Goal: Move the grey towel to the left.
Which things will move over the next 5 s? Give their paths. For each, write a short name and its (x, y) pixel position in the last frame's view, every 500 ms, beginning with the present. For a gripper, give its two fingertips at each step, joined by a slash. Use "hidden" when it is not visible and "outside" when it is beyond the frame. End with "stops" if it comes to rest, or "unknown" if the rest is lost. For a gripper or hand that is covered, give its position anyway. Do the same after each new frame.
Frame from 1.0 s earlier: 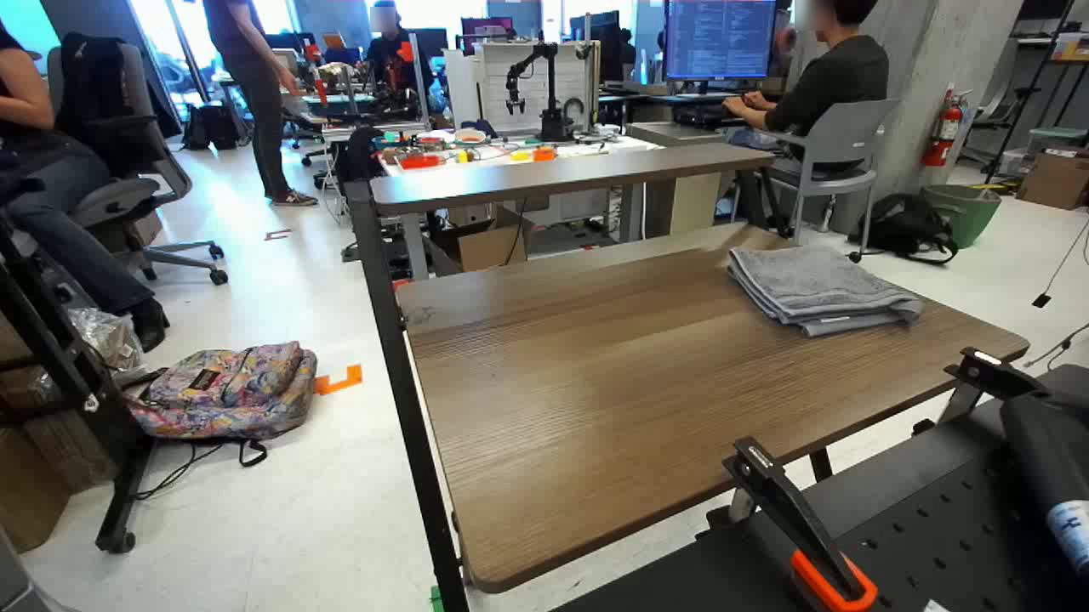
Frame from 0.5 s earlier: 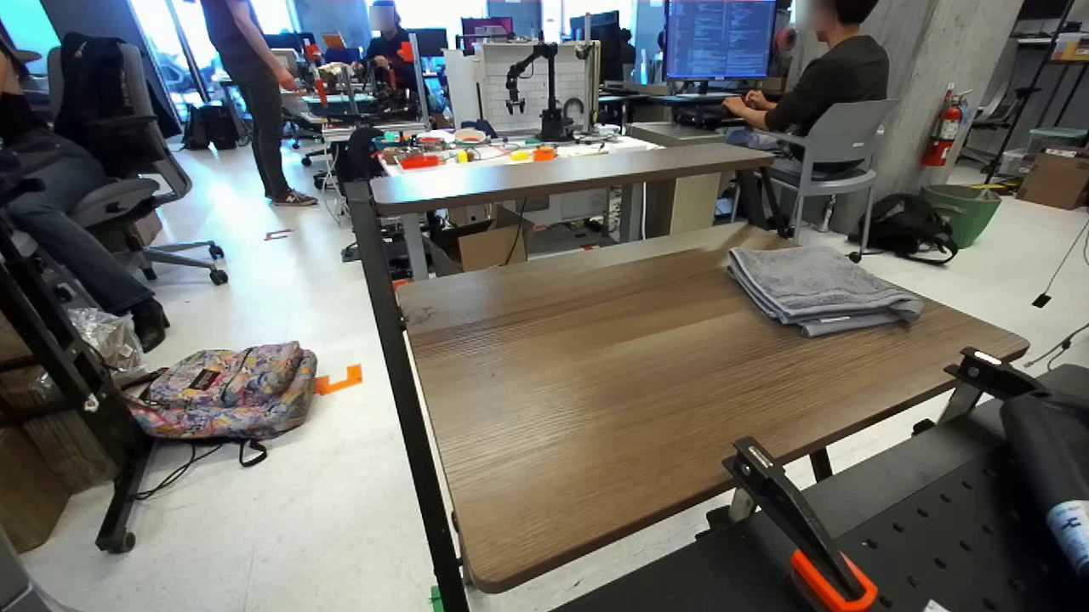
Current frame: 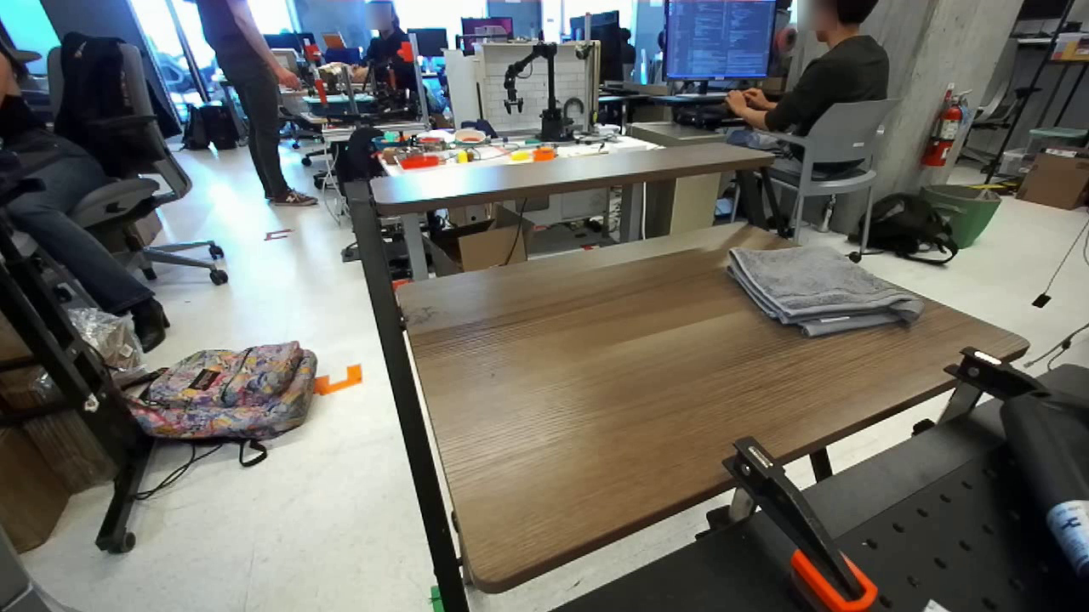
folded grey towel: (820, 287) (820, 287) (820, 287) (820, 287) (820, 287) (820, 287) (820, 287) (767, 303) (709, 320) (628, 346) (585, 348)
gripper: outside outside (1001, 72)/(892, 76) (901, 175)/(815, 173) (892, 215)/(814, 211) (892, 253)/(818, 248) (888, 290)/(814, 285) (847, 302)/(775, 299) (770, 332)/(697, 330) (695, 361)/(618, 360) (654, 311)/(575, 305)

